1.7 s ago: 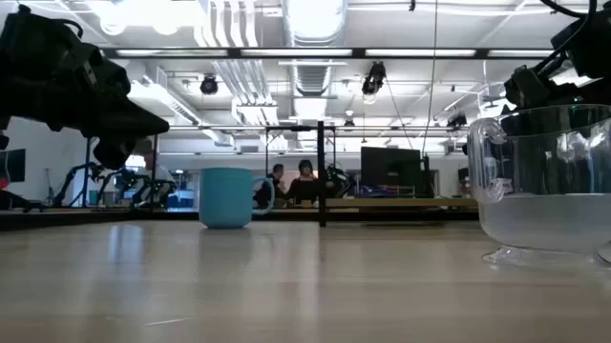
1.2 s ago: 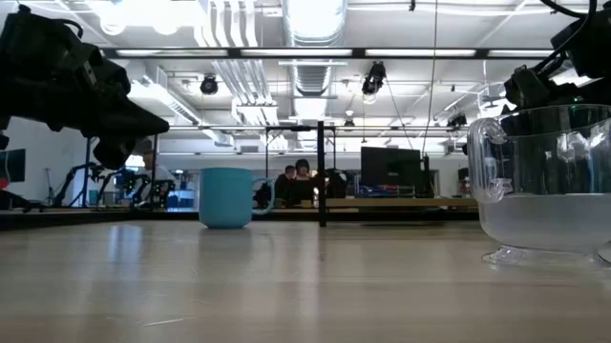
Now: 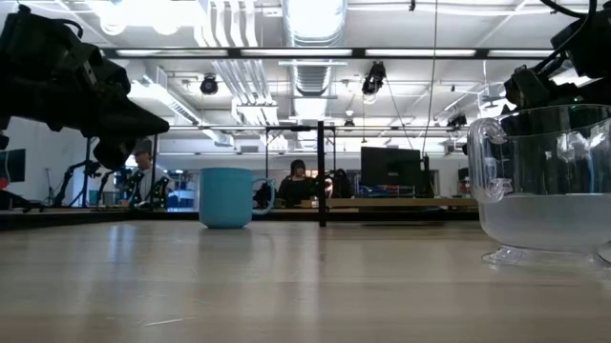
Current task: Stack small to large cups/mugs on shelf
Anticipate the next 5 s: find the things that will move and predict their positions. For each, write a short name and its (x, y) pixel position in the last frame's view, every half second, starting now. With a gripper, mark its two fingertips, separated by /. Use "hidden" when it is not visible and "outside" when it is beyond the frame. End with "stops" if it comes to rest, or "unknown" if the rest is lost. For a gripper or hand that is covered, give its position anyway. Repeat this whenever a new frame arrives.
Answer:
clear glass mug: (548, 187) (548, 187) (548, 187) (548, 187) (548, 187) (548, 187) (548, 187) (548, 187) (548, 187) (548, 187) (516, 189)
robot's left gripper: (164, 140)/(164, 140) (164, 140)/(164, 140) (164, 140)/(164, 140) (166, 138)/(166, 138) (165, 42)/(165, 42) outside outside outside outside outside outside
robot's right gripper: (464, 152)/(464, 152) (463, 151)/(463, 151) outside outside (402, 8)/(402, 8) outside (432, 52)/(429, 57) (513, 104)/(500, 112) (483, 123)/(472, 127) (499, 144)/(486, 148) (484, 171)/(483, 171)

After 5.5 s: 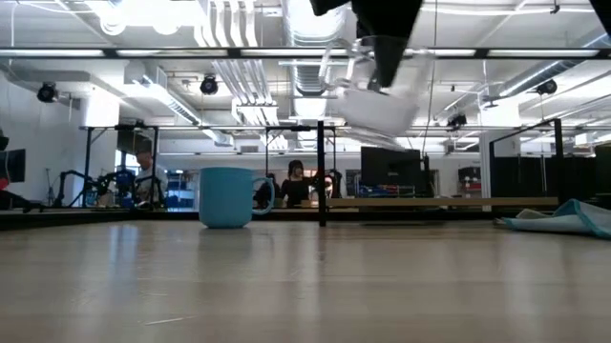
clear glass mug: (380, 92) (369, 77) (374, 126) (367, 160) (358, 169) (363, 176) stops
robot's left gripper: outside outside outside outside outside outside outside outside (208, 28)/(208, 28) (237, 79)/(237, 79) (246, 125)/(248, 122)
robot's right gripper: (386, 89)/(386, 89) (385, 74)/(385, 74) (391, 125)/(391, 125) (372, 152)/(372, 152) (367, 161)/(368, 161) (368, 159)/(369, 159) (344, 111)/(346, 113) (288, 56)/(289, 60) outside outside outside

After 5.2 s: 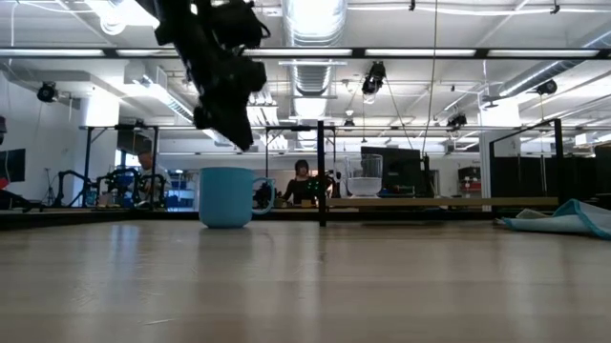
light blue mug: (231, 197) (260, 144) (290, 90) (327, 53) (396, 83) (418, 124) (422, 127) stops
robot's left gripper: (246, 148)/(250, 144) (242, 174)/(246, 172) (256, 151)/(256, 150) (319, 5)/(319, 5) (393, 51)/(393, 51) (414, 107)/(414, 107) (418, 97)/(418, 97) stops
robot's right gripper: outside outside outside outside outside outside (454, 12)/(456, 13) (487, 82)/(492, 82) (464, 105)/(468, 103) (447, 105)/(452, 103) (448, 105)/(449, 104)

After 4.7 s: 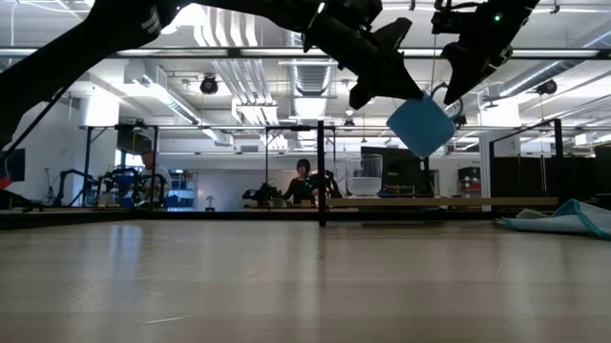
light blue mug: (423, 124) (428, 129) (436, 143) (426, 163) (419, 169) (412, 170) (410, 170) (407, 170) stops
robot's left gripper: (418, 94)/(418, 94) (414, 96)/(418, 92) (402, 46)/(407, 36) outside outside outside outside outside outside outside outside
robot's right gripper: (447, 105)/(449, 104) (451, 108)/(453, 107) (455, 129)/(458, 129) (452, 154)/(456, 154) (442, 164)/(444, 164) (440, 171)/(448, 171) (444, 171)/(451, 171) (451, 173)/(458, 172) (437, 150)/(443, 150) (423, 93)/(423, 94) (381, 113)/(381, 113)

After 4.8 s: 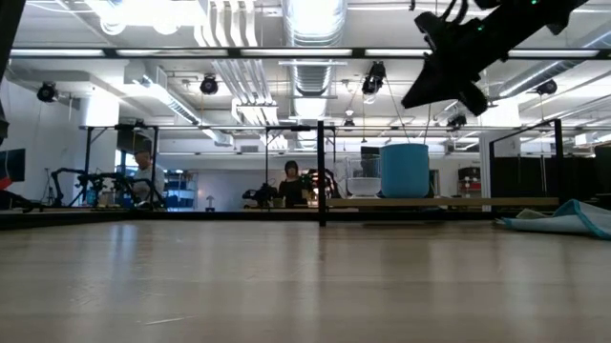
robot's left gripper: outside outside outside outside outside outside (96, 24)/(86, 6) outside outside outside (201, 121)/(201, 121)
robot's right gripper: (403, 107)/(403, 107) (373, 147)/(373, 147) (397, 158)/(397, 158) (406, 153)/(406, 153) (381, 108)/(381, 108) (370, 14)/(370, 17) outside outside outside outside outside

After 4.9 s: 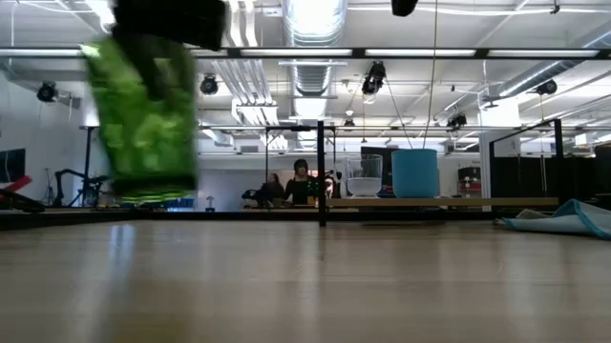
green faceted tumbler: (145, 118) (327, 164) (350, 158) (353, 158) (356, 166) (360, 176) (364, 186) stops
robot's left gripper: (154, 115)/(154, 114) (313, 148)/(313, 148) (337, 140)/(337, 140) (337, 142)/(337, 142) (348, 147)/(350, 146) (346, 130)/(348, 128) (324, 23)/(325, 19) outside outside outside outside
robot's right gripper: outside outside outside outside outside outside (396, 34)/(391, 44) (376, 98)/(373, 105) (368, 141)/(368, 144) (370, 132)/(369, 136) (371, 131)/(370, 136)

